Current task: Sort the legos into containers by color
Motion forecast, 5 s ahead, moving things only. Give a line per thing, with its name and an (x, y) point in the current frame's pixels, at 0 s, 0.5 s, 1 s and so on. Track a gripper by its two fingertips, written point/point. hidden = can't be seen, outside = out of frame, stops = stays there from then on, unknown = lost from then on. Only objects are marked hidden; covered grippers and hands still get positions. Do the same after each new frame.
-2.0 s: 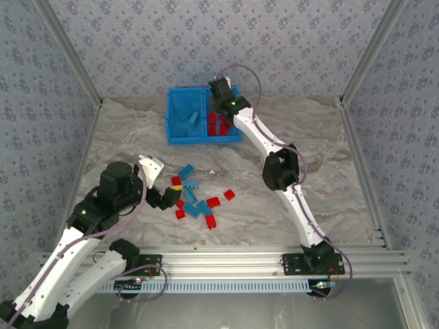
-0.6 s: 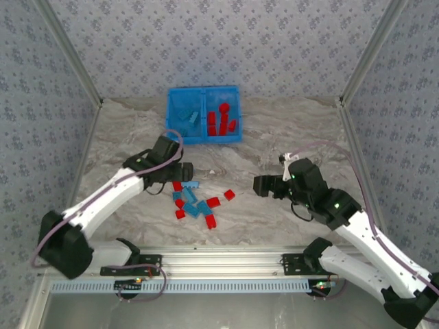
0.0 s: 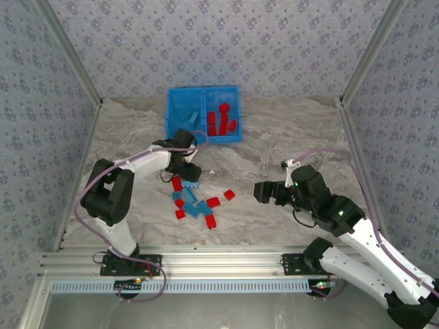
robot's left gripper: (179, 171)/(194, 176) (185, 171)/(191, 174) (184, 137)/(191, 138) (185, 110)/(192, 111) (181, 122)/(193, 123) (177, 127)/(192, 129) (180, 175)/(199, 193) (182, 170)/(192, 192) (188, 172)/(196, 190) (191, 178)/(195, 186) (191, 148)/(195, 154)
robot's right gripper: (256, 186)/(279, 185) (257, 186)/(280, 185) (258, 185)/(281, 184) (257, 183)/(281, 184) (257, 181)/(281, 183) (257, 180)/(280, 182) (247, 178)/(270, 180) (248, 181)/(270, 182) stops

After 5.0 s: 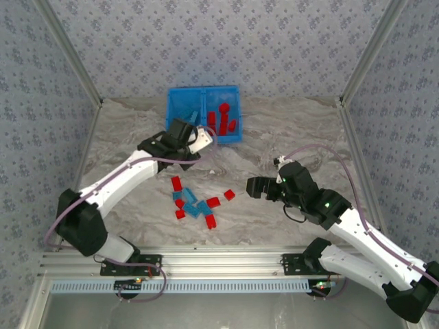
long blue lego brick: hidden hidden (185, 119) (187, 125) stops
long blue lego brick: (189, 195) (189, 195) (189, 195) (189, 195) (189, 195) (189, 195) (189, 195) (189, 196) hidden hidden (185, 120)
small blue lego brick: (177, 196) (177, 196) (177, 196) (177, 196) (177, 196) hidden hidden (166, 197) stops
robot's left gripper: (191, 149)/(195, 155) (179, 101)/(186, 104) (179, 100)/(189, 103) (172, 107)/(186, 109) (170, 177)/(184, 173) (180, 196)/(191, 189) (183, 197)/(195, 192) (184, 200)/(192, 197) (185, 168)/(190, 166) (175, 106)/(180, 105) (175, 108)/(184, 108)

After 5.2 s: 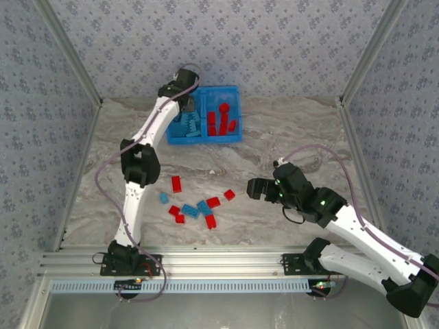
small red lego brick: (229, 195) (229, 195) hidden hidden hidden hidden hidden (218, 123) stops
robot's left gripper: (176, 105)/(186, 105) (165, 131)/(181, 133) (152, 182)/(172, 192) (144, 182)/(168, 194) (154, 185)/(175, 200) (157, 186)/(177, 201) (157, 185)/(176, 202) (157, 185)/(177, 201) (141, 181)/(165, 191) (124, 180)/(152, 186) (126, 180)/(153, 186)
robot's right gripper: (251, 185)/(275, 188) (246, 189)/(271, 186) (229, 196)/(246, 187) (228, 198)/(233, 195) (229, 170)/(235, 167) (218, 118)/(224, 117) (217, 115)/(224, 115) (214, 112)/(225, 112) (196, 153)/(209, 150) (169, 187)/(187, 182) (175, 185)/(182, 183)

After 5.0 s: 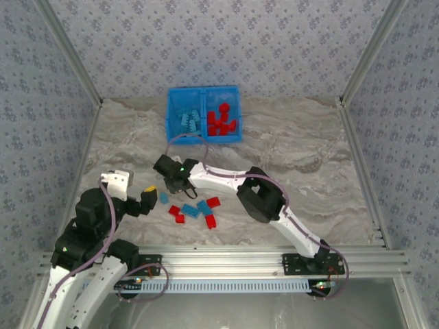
robot's left gripper: (126, 180)/(153, 186) (151, 182)/(172, 194) (155, 182)/(175, 196) (153, 181)/(174, 194) (140, 179)/(163, 184) (127, 190)/(151, 181) (146, 202)/(166, 192) (156, 200)/(167, 194) (160, 186)/(163, 184) (171, 114)/(175, 113) (171, 108)/(180, 109)
robot's right gripper: (175, 185)/(182, 183) (203, 161)/(211, 159) (220, 107)/(227, 106) (214, 108)/(222, 108) (212, 96)/(226, 96) (240, 139)/(265, 134) (254, 176)/(277, 174) (255, 177)/(278, 176) (255, 178)/(278, 177) stops

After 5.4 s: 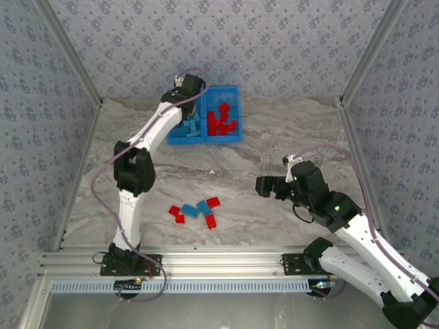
long blue lego brick: (191, 211) (191, 211) (191, 211) (191, 211) hidden hidden hidden hidden (177, 127) stops
small red lego brick: (174, 210) hidden hidden hidden hidden (158, 200) (158, 200) (158, 200) (158, 200) (158, 200) hidden
small red lego brick: (180, 219) hidden hidden hidden hidden (147, 218) stops
robot's left gripper: (171, 105)/(183, 106) (177, 163)/(191, 165) (185, 212)/(196, 202) (185, 217)/(193, 199) (186, 223)/(192, 209) (188, 209)/(192, 204) (181, 126)/(188, 124) (176, 115)/(186, 114) (173, 108)/(190, 106) (122, 175)/(146, 172) (109, 189)/(138, 184)
robot's right gripper: (259, 180)/(282, 180) (257, 180)/(281, 180) (253, 180)/(276, 181) (255, 179)/(278, 181) (254, 180)/(277, 183) (255, 181)/(278, 183) (254, 180)/(277, 182) (255, 182)/(278, 184) (242, 185)/(265, 184) (175, 210)/(192, 192) (153, 205)/(164, 193)

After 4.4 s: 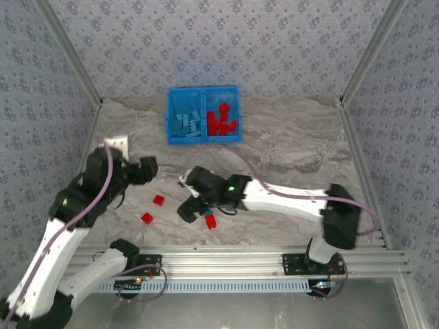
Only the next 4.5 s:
small red lego brick: (158, 200) hidden hidden hidden hidden hidden (233, 119) stops
robot's left gripper: (130, 161)/(153, 159) (110, 189)/(139, 184) (111, 188)/(140, 183) (146, 183)/(168, 190) (149, 182)/(169, 191) (144, 182)/(167, 188) (132, 207)/(152, 191) (139, 227)/(153, 210) (142, 226)/(149, 217) (148, 193)/(153, 187)
robot's right gripper: (184, 210)/(202, 191) (153, 207)/(166, 192) (161, 202)/(166, 196) (194, 154)/(201, 150) (218, 102)/(225, 101) (208, 98)/(221, 96) (210, 105)/(232, 101) (233, 170)/(255, 163) (243, 177)/(267, 171) (242, 167)/(268, 163)

